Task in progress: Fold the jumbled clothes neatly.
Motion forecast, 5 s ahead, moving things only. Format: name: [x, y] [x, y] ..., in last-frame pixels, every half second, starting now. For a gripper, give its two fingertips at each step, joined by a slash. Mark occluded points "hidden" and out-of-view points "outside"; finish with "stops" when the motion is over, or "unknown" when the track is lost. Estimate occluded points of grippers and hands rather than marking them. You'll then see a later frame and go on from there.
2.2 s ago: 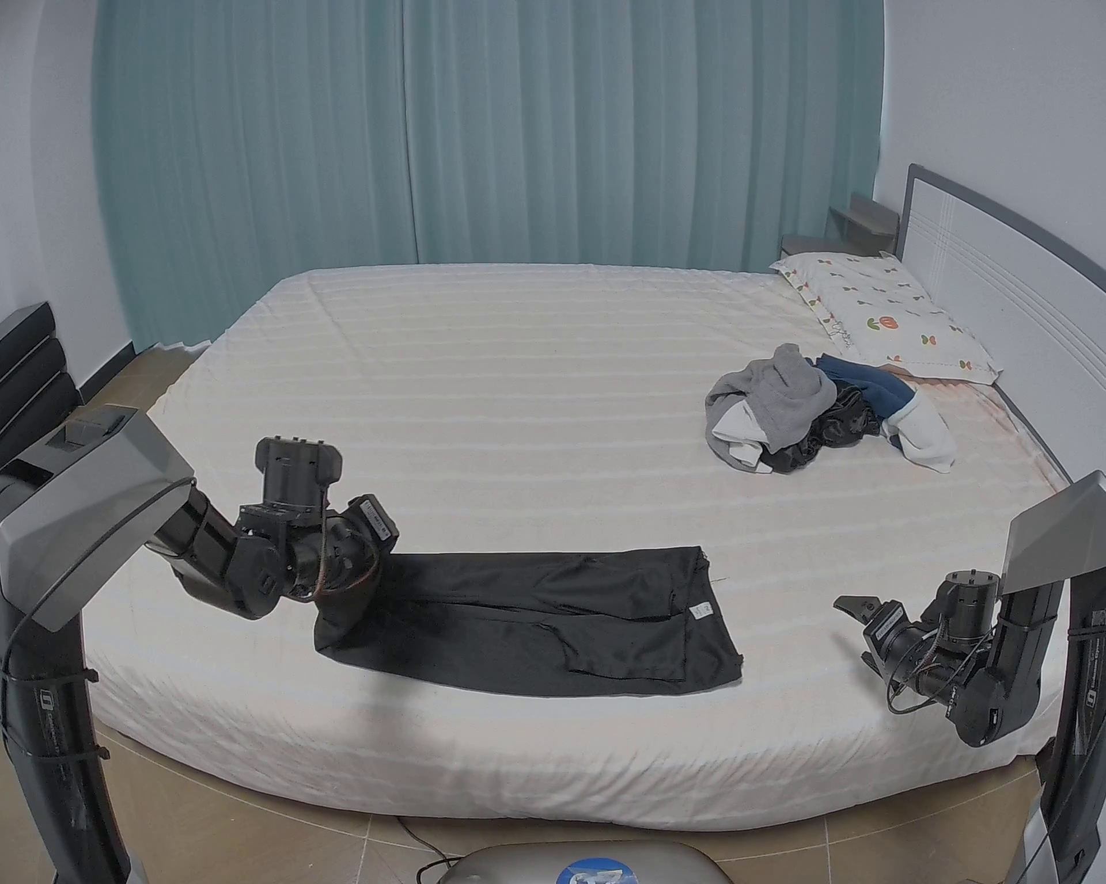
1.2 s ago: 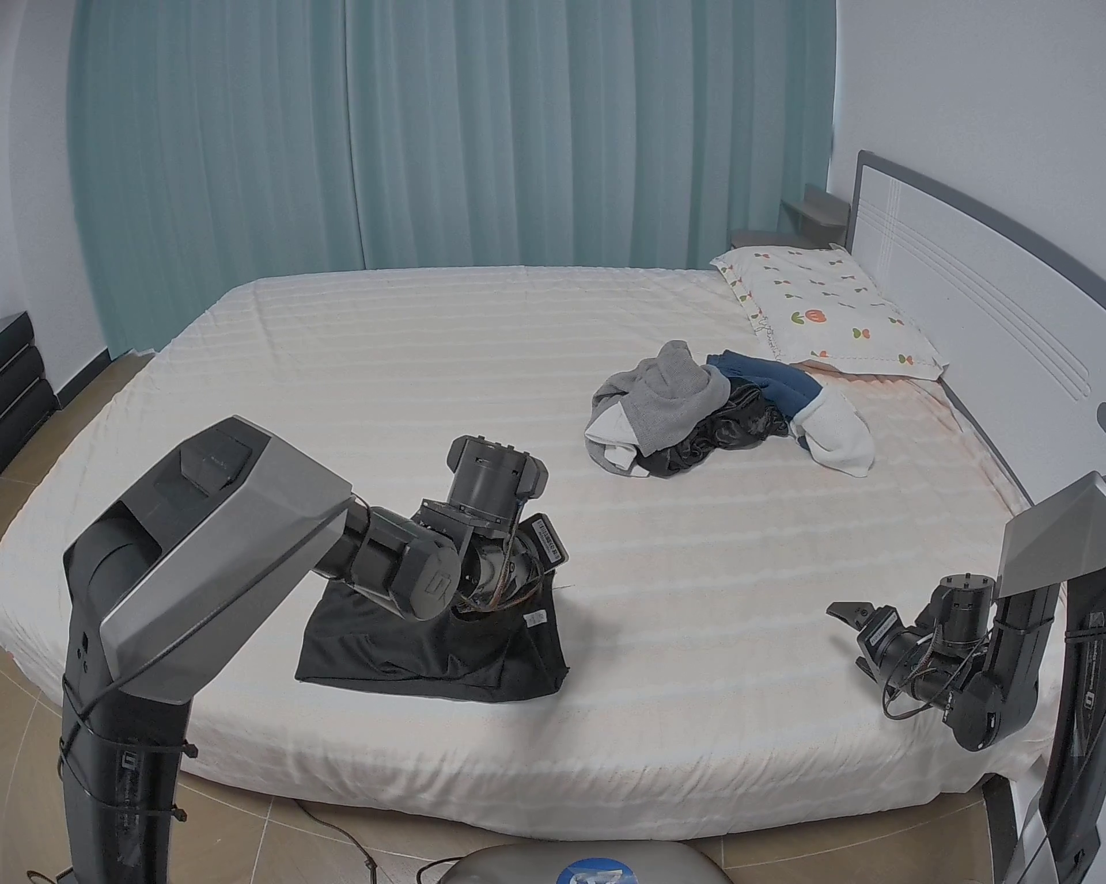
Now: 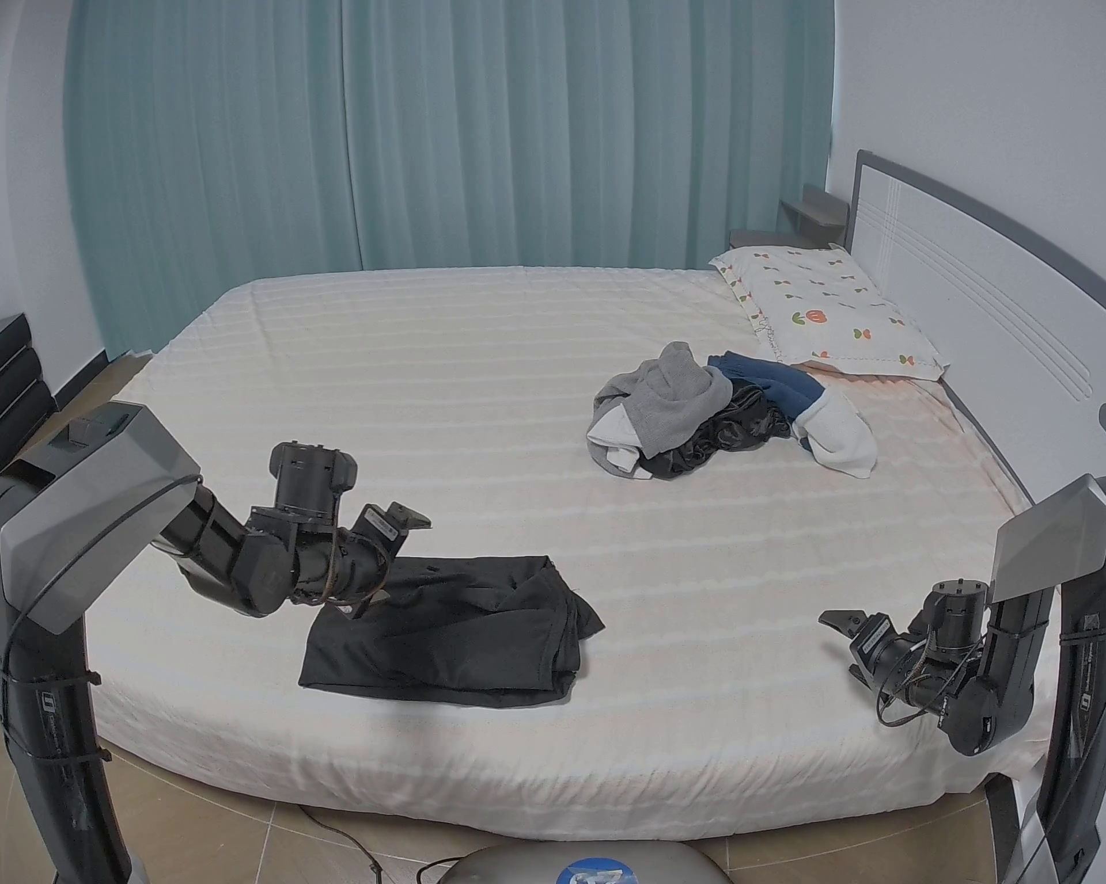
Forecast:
black trousers: [449, 632] [515, 633] [580, 634] [633, 636] [634, 637] [635, 638] [637, 640] [640, 651] [643, 670] stops
robot's left gripper: [388, 591]/[429, 524] [373, 612]/[402, 541] stops
robot's right gripper: [826, 611]/[853, 661] [819, 613]/[848, 663] [789, 619]/[822, 666] [761, 620]/[796, 664] [725, 629]/[767, 664] [766, 665]/[768, 666] [768, 671]/[787, 682] [768, 583]/[808, 622] [738, 576]/[781, 609] [755, 605]/[758, 607] [776, 592]/[778, 593]

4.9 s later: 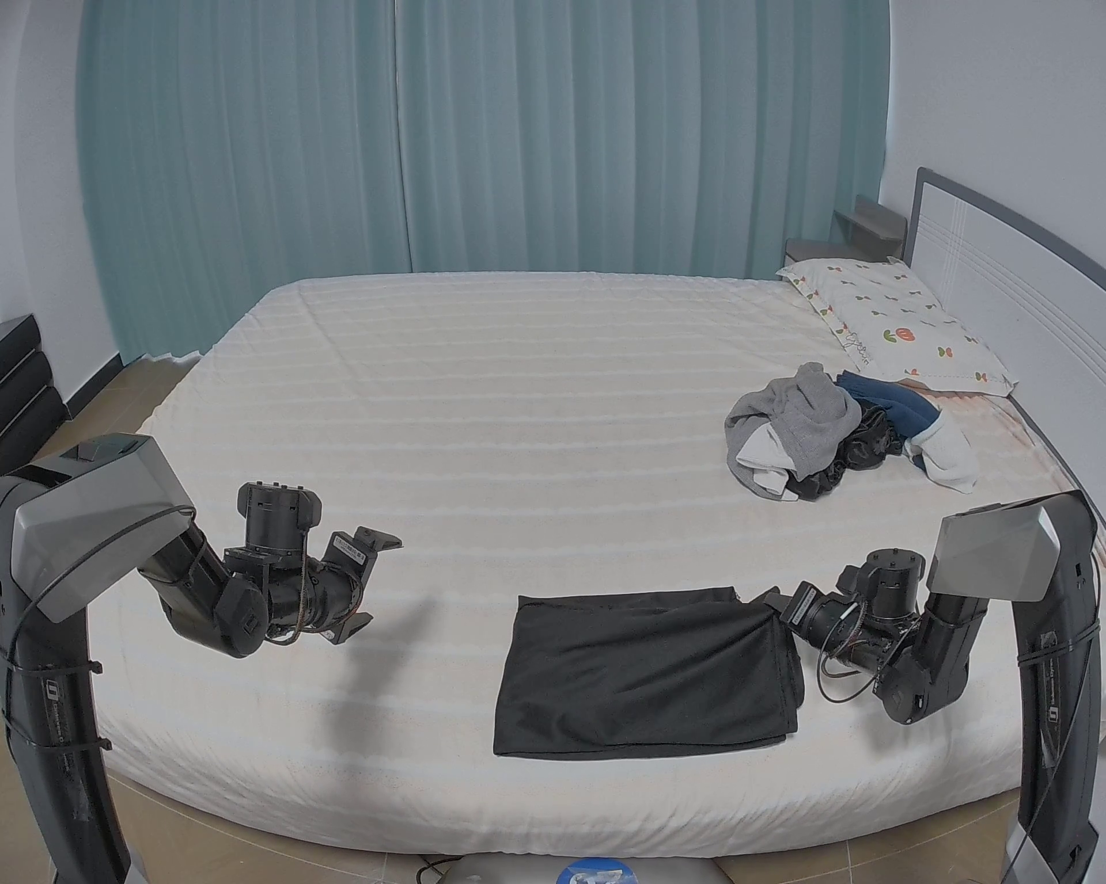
black trousers: [646, 675] [647, 674] [646, 662] [643, 634] [642, 622] [644, 622] [646, 623] [648, 633] [649, 642] stops
robot's right gripper: [772, 590]/[774, 592] [777, 595]/[781, 599] [770, 604]/[805, 637] [770, 636]/[806, 664] [766, 652]/[777, 659] [790, 667]/[792, 668] [796, 679]/[798, 679] [783, 637]/[821, 661] [772, 571]/[805, 605] [759, 567]/[789, 602] [782, 572]/[784, 574]

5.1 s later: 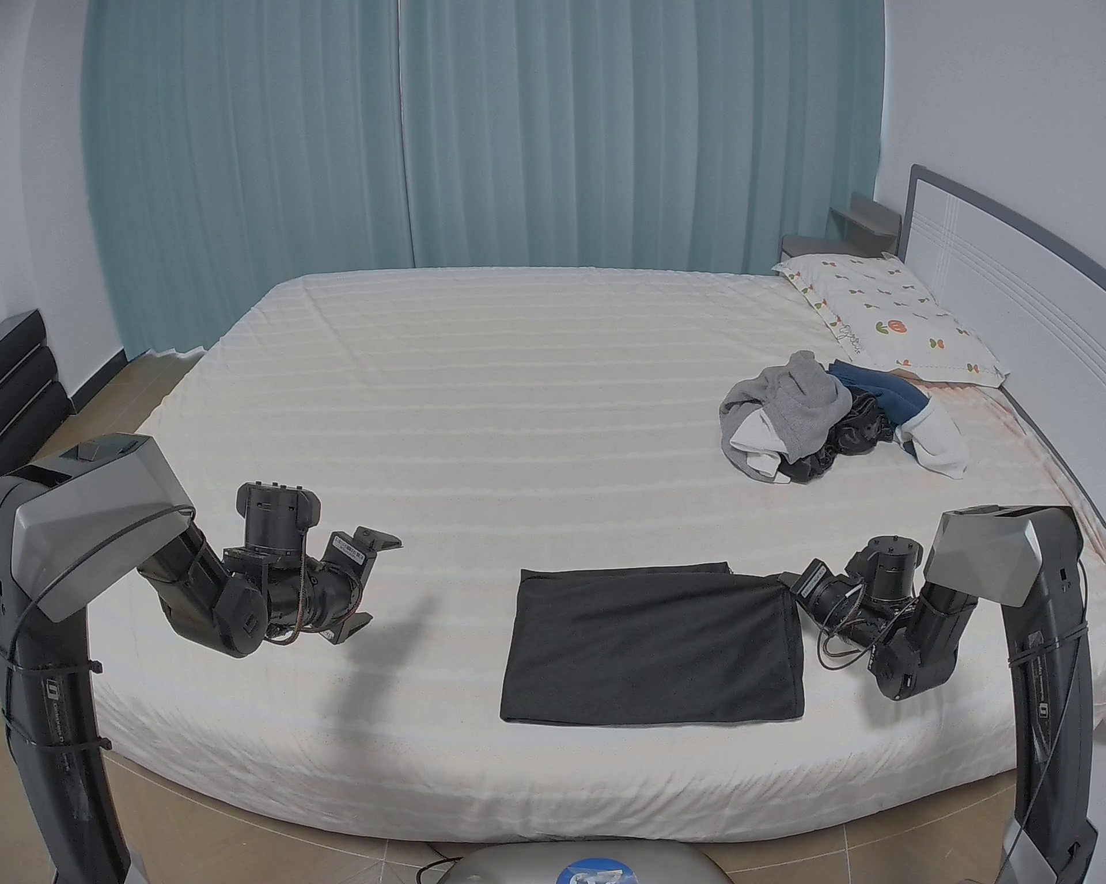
black trousers: [653, 646] [653, 646] [651, 631] [649, 616] [622, 613] [578, 618] [534, 623] stops
robot's left gripper: [370, 613]/[398, 543] [370, 613]/[398, 543] [370, 611]/[398, 541] [374, 599]/[400, 528] [386, 595]/[413, 524] [381, 591]/[410, 522] [378, 589]/[430, 547] [396, 608]/[450, 574] [408, 606]/[436, 587] [410, 596]/[414, 593] [404, 590]/[408, 587]
robot's right gripper: [788, 569]/[789, 571] [785, 565]/[795, 578] [805, 530]/[825, 582] [817, 518]/[833, 572] [817, 515]/[834, 568] [814, 524]/[831, 578] stops

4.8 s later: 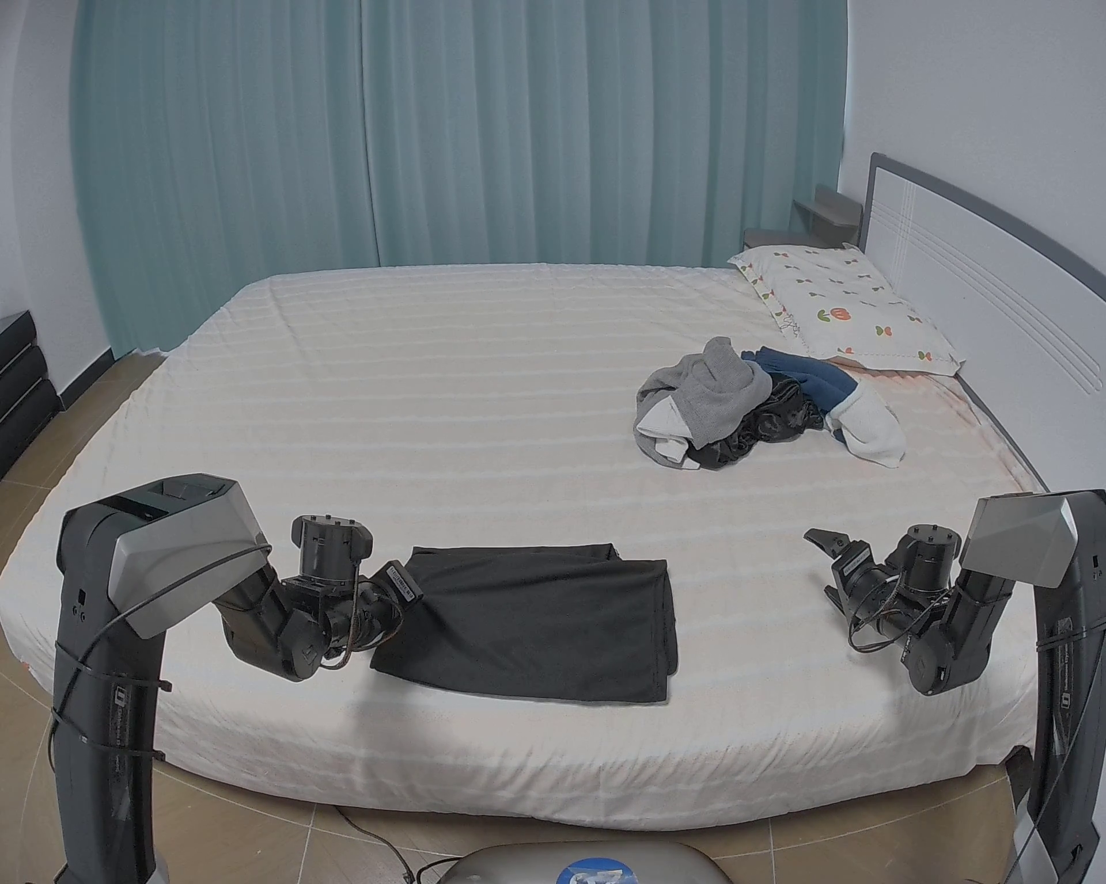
black trousers: [529, 623] [525, 622] [515, 620] [503, 619] [495, 619] [495, 621] [498, 625] [499, 635] stops
robot's left gripper: [407, 593]/[411, 590] [398, 585]/[402, 581] [390, 580]/[393, 576] [374, 575]/[377, 571] [367, 586]/[371, 582] [367, 586]/[370, 582] [366, 600]/[378, 586] [337, 611]/[382, 558] [317, 573]/[361, 518] [262, 509]/[317, 457] [171, 465]/[240, 418]
robot's right gripper: [812, 528]/[829, 582] [812, 528]/[829, 581] [812, 528]/[829, 581] [812, 528]/[829, 581] [812, 528]/[829, 582] [812, 528]/[829, 582] [810, 528]/[828, 582] [810, 528]/[828, 582] [803, 519]/[826, 570] [826, 482]/[869, 522] [917, 476]/[971, 495]

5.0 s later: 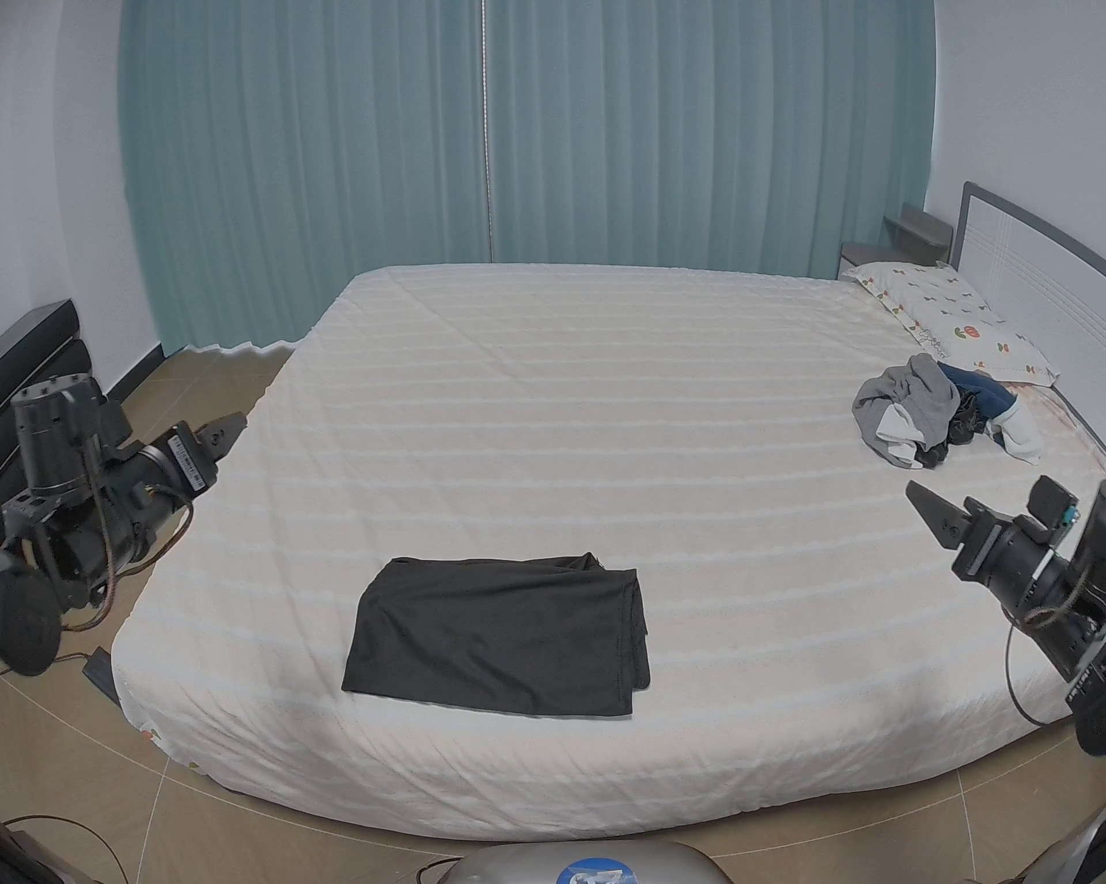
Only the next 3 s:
robot's left gripper: [171, 465]/[240, 418] [72, 486]/[144, 462] [6, 579]/[75, 584] outside/[48, 709] [18, 717]/[88, 743] [45, 725]/[122, 770] [47, 733]/[122, 771]
robot's right gripper: [917, 476]/[971, 495] [1009, 574]/[1063, 560] [1031, 734]/[1089, 693] [1031, 751]/[1094, 701] stops

